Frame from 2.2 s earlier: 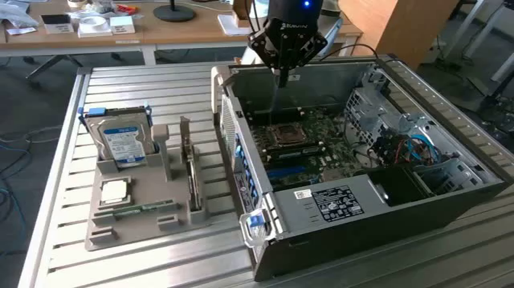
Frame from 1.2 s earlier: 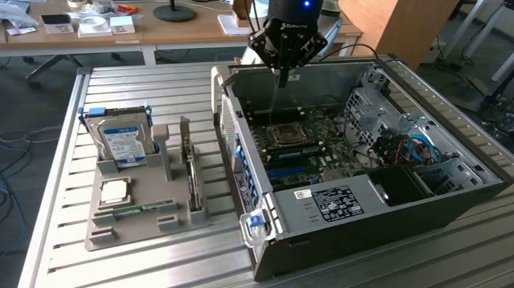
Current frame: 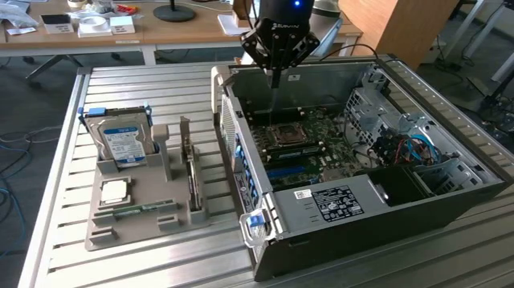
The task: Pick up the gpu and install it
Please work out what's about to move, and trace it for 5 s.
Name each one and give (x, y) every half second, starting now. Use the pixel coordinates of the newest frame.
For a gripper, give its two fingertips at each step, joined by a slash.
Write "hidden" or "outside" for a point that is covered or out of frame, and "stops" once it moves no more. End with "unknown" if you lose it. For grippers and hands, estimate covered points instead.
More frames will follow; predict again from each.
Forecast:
gripper: (272, 84)/(272, 84) (267, 85)/(267, 85) (261, 85)/(260, 85) (253, 86)/(253, 86) (247, 87)/(246, 87) (240, 87)/(240, 87) (232, 88)/(232, 88) (224, 89)/(223, 89) (215, 90)/(215, 90) (206, 91)/(205, 91) (198, 91)/(198, 91)

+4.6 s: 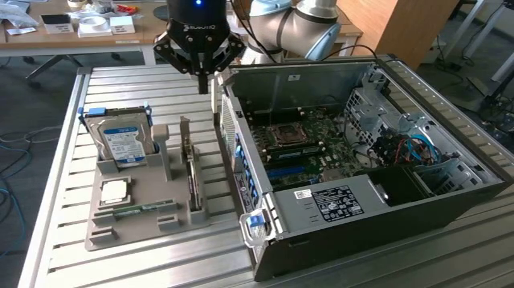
gripper: (204, 91)/(204, 91) (197, 91)/(197, 91) (191, 92)/(191, 92) (186, 92)/(186, 93) (186, 93)/(185, 93) (185, 93)/(185, 93) (185, 96)/(184, 96) (184, 101)/(184, 101) (185, 107)/(185, 107) (186, 110)/(185, 110) (186, 112)/(185, 112)

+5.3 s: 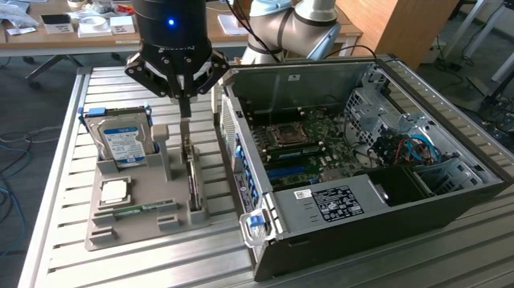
gripper: (186, 114)/(186, 114) (186, 117)/(186, 117) (186, 117)/(185, 117) (186, 117)/(185, 117) (186, 117)/(185, 117) (192, 117)/(179, 118) (195, 117)/(177, 118) (195, 117)/(177, 119) (195, 121)/(177, 122) (196, 124)/(178, 126) (196, 127)/(179, 128)

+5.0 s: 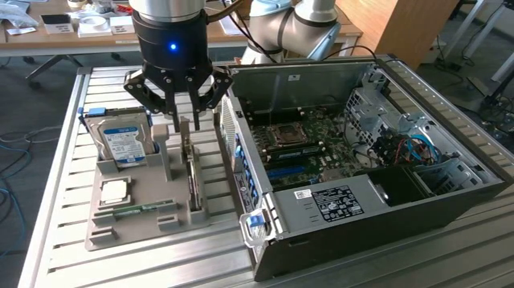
gripper: (196, 127)/(179, 128) (196, 127)/(179, 128) (196, 129)/(179, 131) (196, 133)/(179, 135) (196, 137)/(180, 139) (196, 141)/(180, 142) (196, 143)/(180, 145) (196, 143)/(180, 145) (196, 145)/(180, 146) (197, 148)/(181, 150) (197, 152)/(181, 153)

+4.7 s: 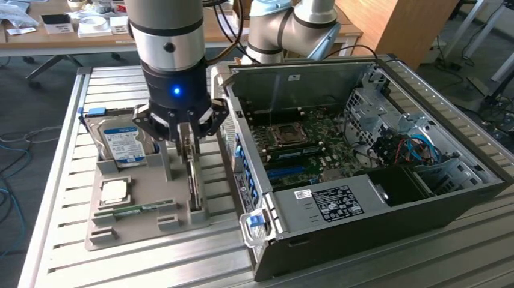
gripper: (197, 150)/(181, 151) (197, 153)/(181, 155) (197, 155)/(182, 157) (197, 155)/(182, 156) (197, 156)/(182, 157) (196, 157)/(181, 159) (196, 157)/(181, 159) (196, 159)/(181, 161) (197, 160)/(182, 162) (197, 162)/(182, 164) (197, 165)/(182, 167)

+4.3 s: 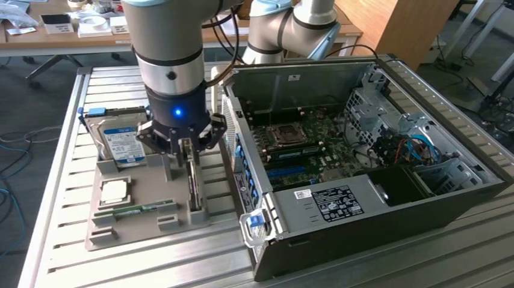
gripper: (197, 161)/(182, 163) (197, 164)/(182, 166) (197, 166)/(183, 168) (198, 168)/(183, 169) (198, 168)/(183, 170) (198, 169)/(183, 171) (198, 171)/(184, 173) (199, 173)/(185, 175) stops

